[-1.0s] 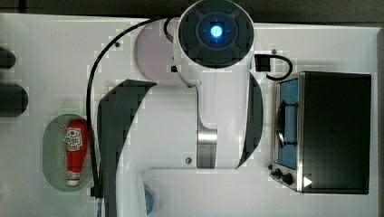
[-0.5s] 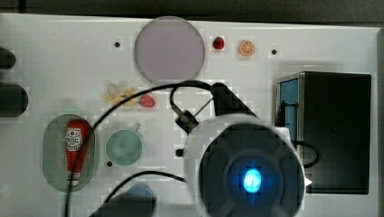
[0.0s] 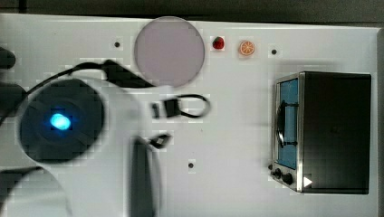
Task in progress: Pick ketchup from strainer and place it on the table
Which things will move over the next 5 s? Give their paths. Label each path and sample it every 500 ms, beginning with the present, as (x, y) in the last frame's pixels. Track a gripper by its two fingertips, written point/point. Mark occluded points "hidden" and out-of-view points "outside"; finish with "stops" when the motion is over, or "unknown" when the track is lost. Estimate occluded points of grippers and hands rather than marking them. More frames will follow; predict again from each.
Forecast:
red ketchup bottle: hidden (76, 150) (76, 150) (76, 150) (78, 150) (77, 149) (69, 150) (68, 149) (69, 148) (134, 107) hidden
gripper: (154, 133)/(118, 111) (87, 142)/(52, 134) (46, 153)/(10, 153) (83, 149)/(54, 147) (91, 147)/(64, 145) (82, 143)/(63, 143) (74, 148)/(55, 145) (58, 156)/(36, 153) (74, 139)/(51, 138) (145, 95)/(120, 92) (225, 102)/(204, 96)

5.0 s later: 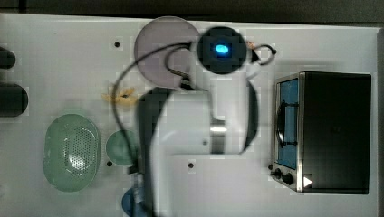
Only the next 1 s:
red ketchup bottle: hidden (217, 113) (205, 115)
gripper: (221, 100)/(200, 94) (234, 114)/(215, 108) (214, 120)/(197, 114)

